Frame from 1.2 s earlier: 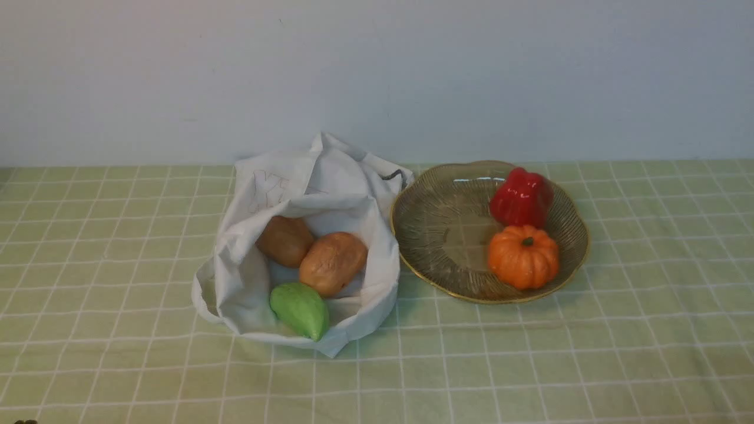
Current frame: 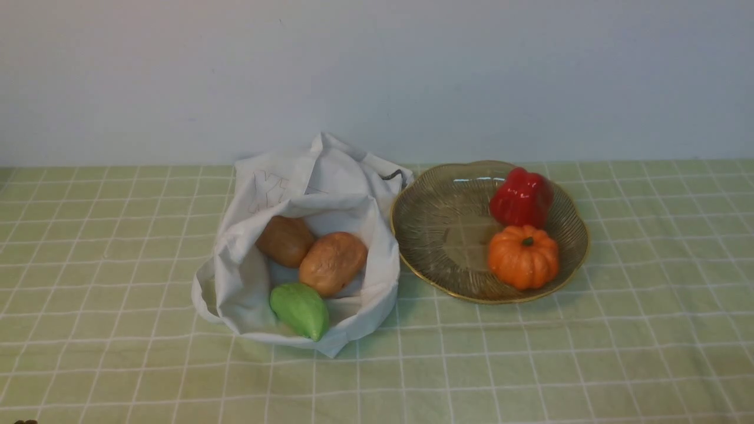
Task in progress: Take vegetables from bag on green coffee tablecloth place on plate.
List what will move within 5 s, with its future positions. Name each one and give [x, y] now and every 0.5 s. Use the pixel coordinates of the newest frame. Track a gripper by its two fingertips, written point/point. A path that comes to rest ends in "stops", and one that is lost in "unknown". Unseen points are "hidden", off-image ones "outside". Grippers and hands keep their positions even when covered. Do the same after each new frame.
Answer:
light brown potato: [332, 263] [332, 263] [332, 263] [332, 263] [332, 263] [332, 263] [333, 264] [347, 261] [397, 239] [453, 217] [456, 223]
robot's left gripper: outside outside outside outside [301, 262]/[305, 263] [306, 241]/[344, 260] [319, 251]/[356, 275] [314, 264]/[350, 287] [390, 222]/[436, 232] [426, 217]/[472, 219] [429, 197]/[481, 200]

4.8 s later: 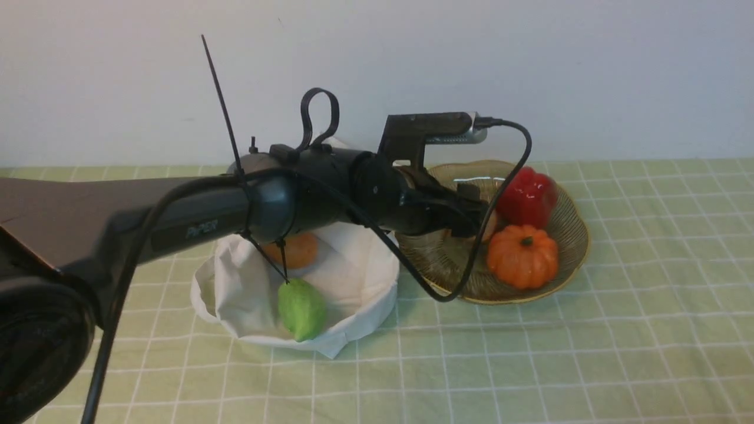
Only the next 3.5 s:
light brown potato: [469, 219] [436, 230] [460, 233] [457, 235] [452, 233] stops
robot's left gripper: [424, 214]/[478, 217] [413, 156]/[423, 158] [191, 267]/[191, 267] [200, 386]/[200, 386] outside [65, 408]/[65, 408] outside outside

